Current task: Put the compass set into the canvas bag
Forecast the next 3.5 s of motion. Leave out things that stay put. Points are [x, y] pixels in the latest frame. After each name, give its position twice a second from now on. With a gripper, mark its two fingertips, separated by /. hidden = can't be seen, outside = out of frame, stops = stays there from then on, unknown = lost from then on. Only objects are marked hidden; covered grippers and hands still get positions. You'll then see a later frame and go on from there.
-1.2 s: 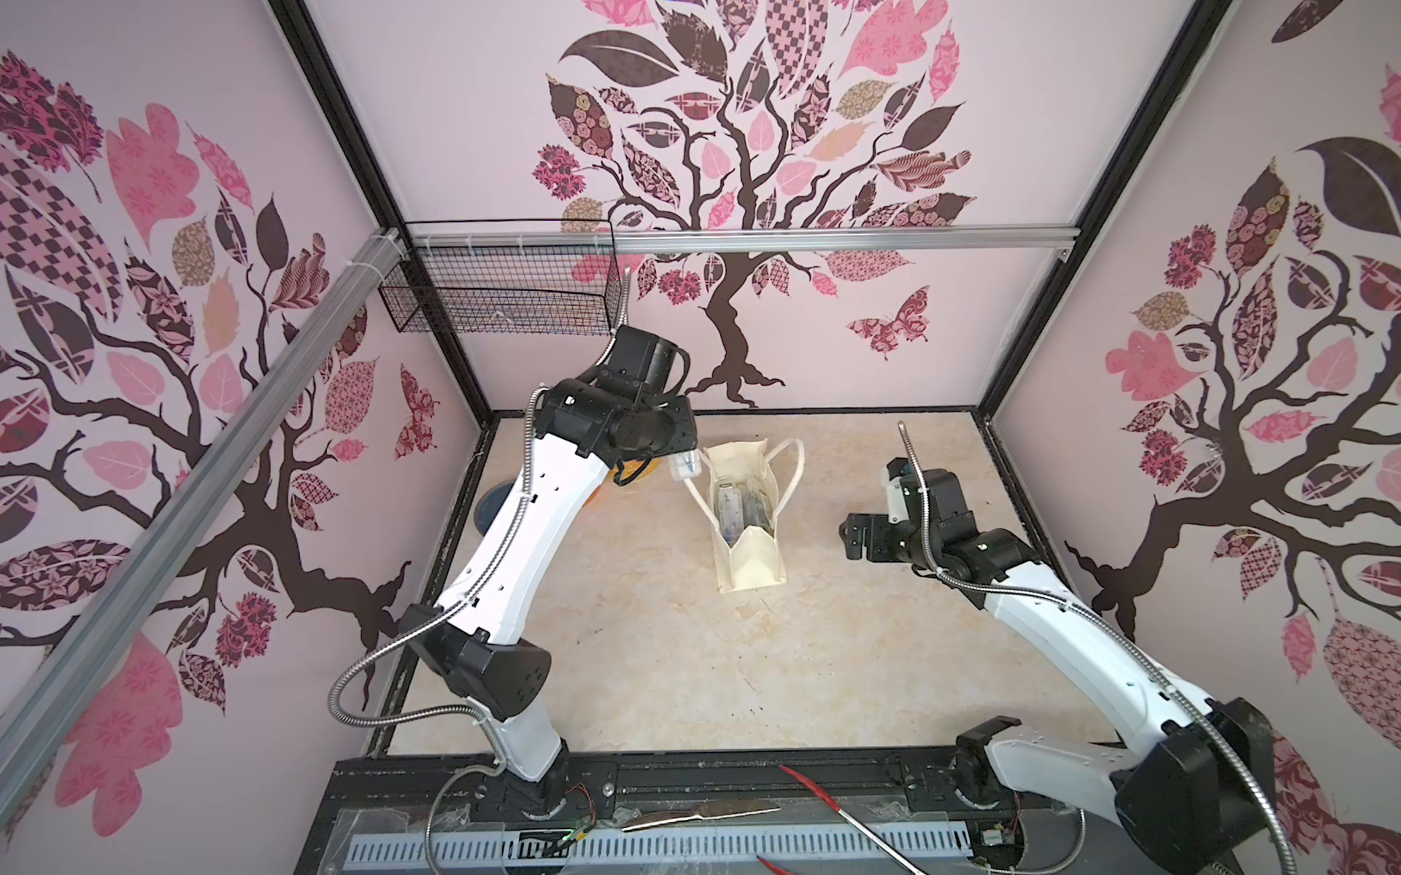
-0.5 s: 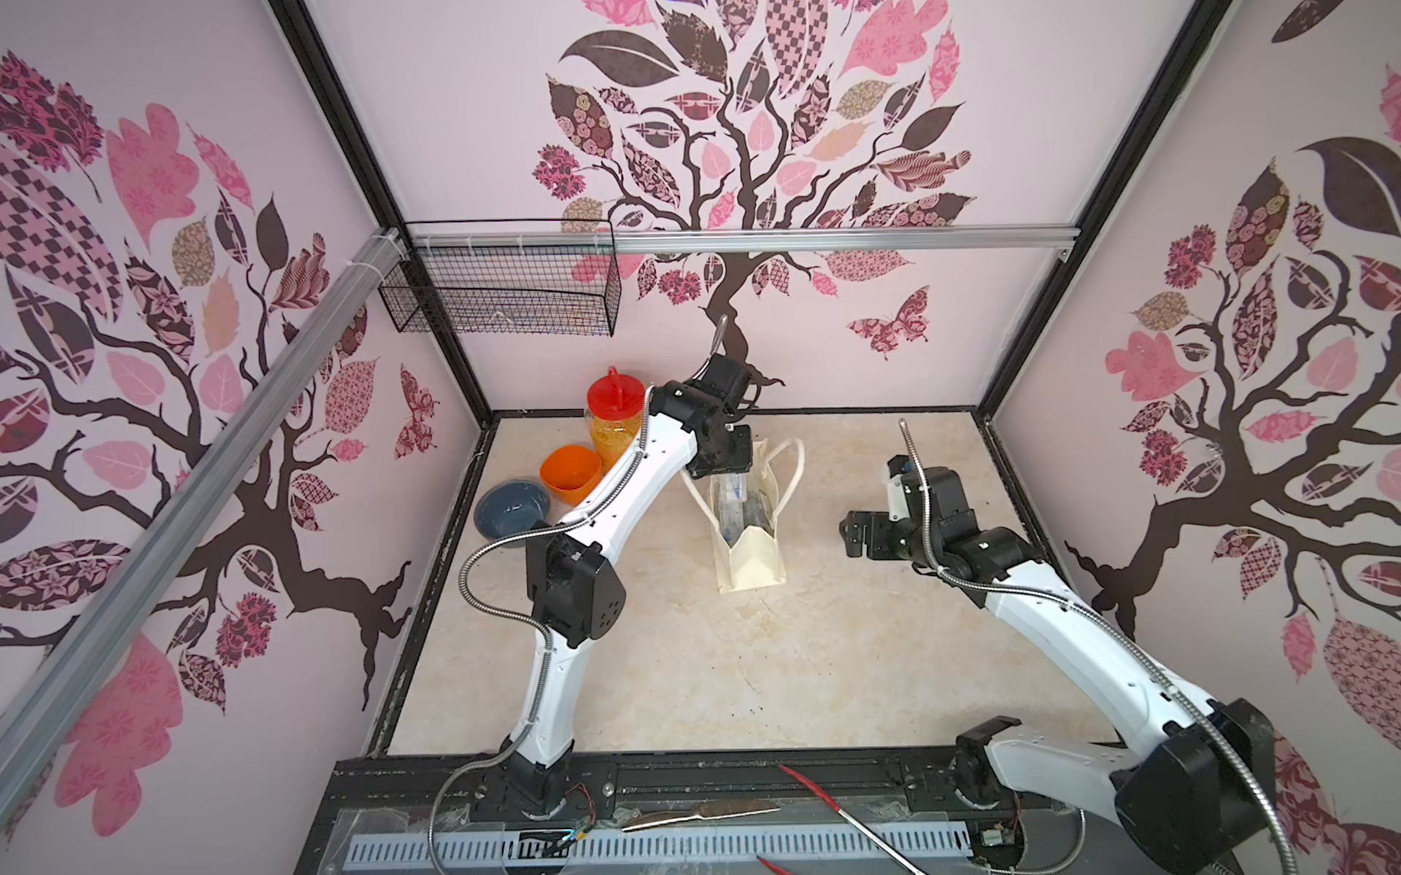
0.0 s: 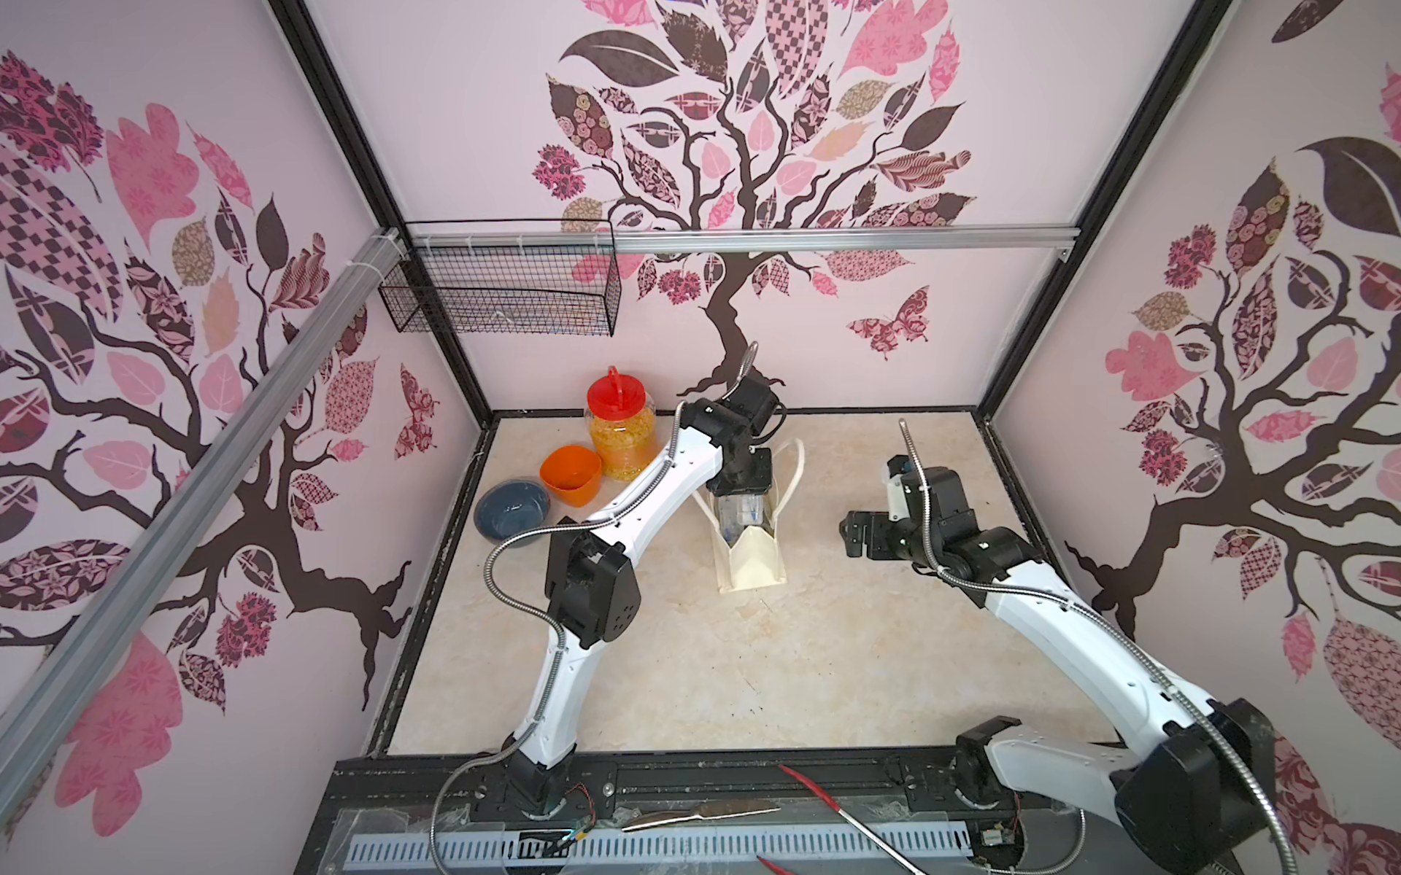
robot's left gripper: [736, 487]/[758, 486] [735, 506]/[761, 503] [734, 493]/[769, 489] [675, 439]/[726, 438] [517, 512]/[577, 500] [510, 552]/[563, 536] [521, 537]/[573, 525] [522, 534]/[575, 522]
robot's right gripper: [841, 527]/[894, 528] [841, 527]/[894, 528] [841, 528]/[894, 528] [851, 507]/[908, 505] [899, 505]/[957, 511] [891, 535]/[946, 540] [886, 525]/[938, 526] [885, 524]/[937, 526]

